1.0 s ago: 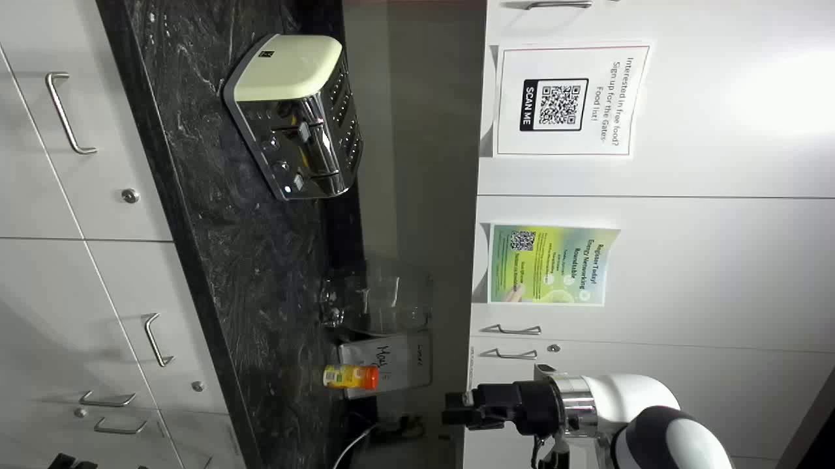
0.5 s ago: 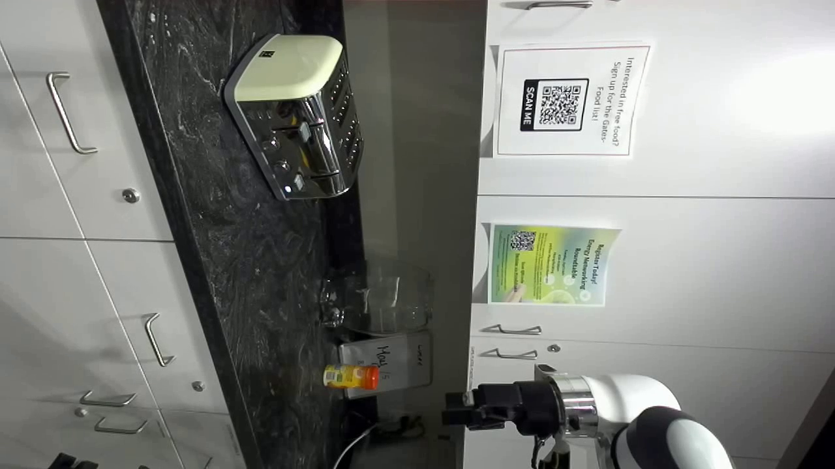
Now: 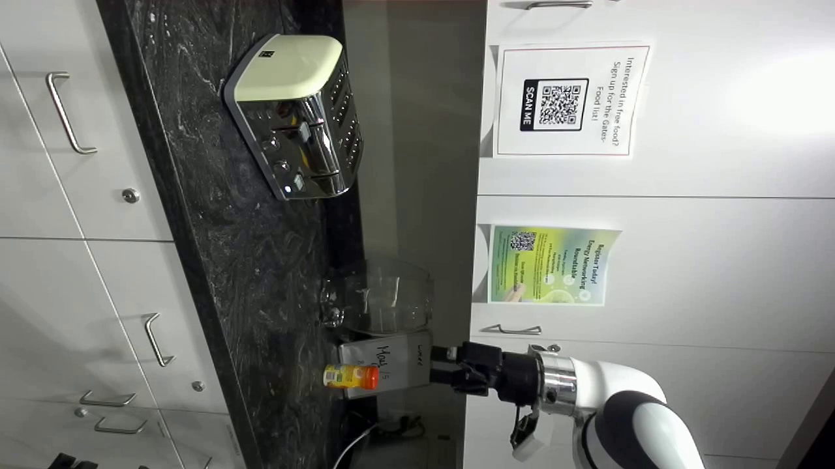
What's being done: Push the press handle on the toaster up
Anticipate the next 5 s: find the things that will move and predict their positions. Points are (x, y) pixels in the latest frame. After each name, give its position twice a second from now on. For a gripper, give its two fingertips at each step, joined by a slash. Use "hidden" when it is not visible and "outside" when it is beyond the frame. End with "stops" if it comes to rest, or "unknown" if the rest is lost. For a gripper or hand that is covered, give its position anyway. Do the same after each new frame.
gripper: (431, 373)/(432, 353) (405, 321)/(401, 296) (367, 301)/(358, 275) (356, 296)/(345, 270) (353, 290)/(341, 264) (340, 265)/(326, 239) (322, 244)/(307, 217) (305, 235)/(289, 209) (302, 234)/(286, 208) (298, 224)/(290, 209) (291, 214)/(290, 214)

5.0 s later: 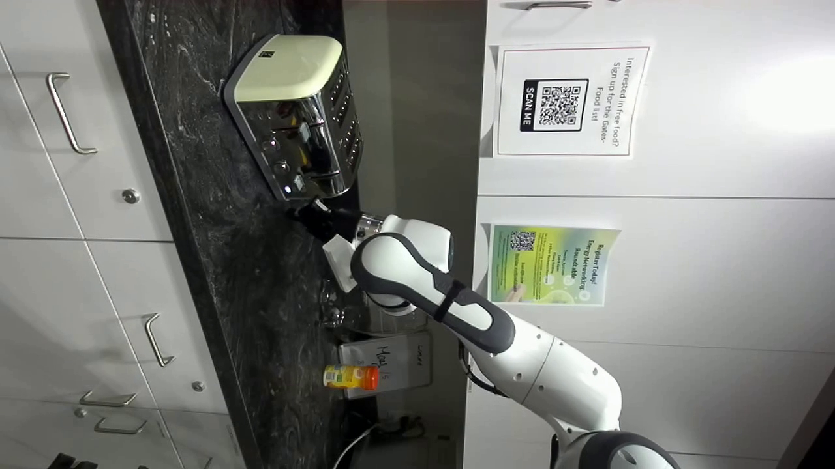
chrome toaster lever: (299, 181) (299, 181) (299, 181) (301, 181) (312, 181) (322, 181) stops
gripper: (291, 214)/(290, 214) (285, 206)/(285, 206) (286, 200)/(286, 199) (289, 194)/(288, 194) (289, 194)/(289, 194) (284, 195)/(283, 195) (278, 205)/(277, 205) (288, 233)/(288, 232) (309, 260)/(308, 259) (320, 274)/(318, 270) (332, 281)/(322, 263)

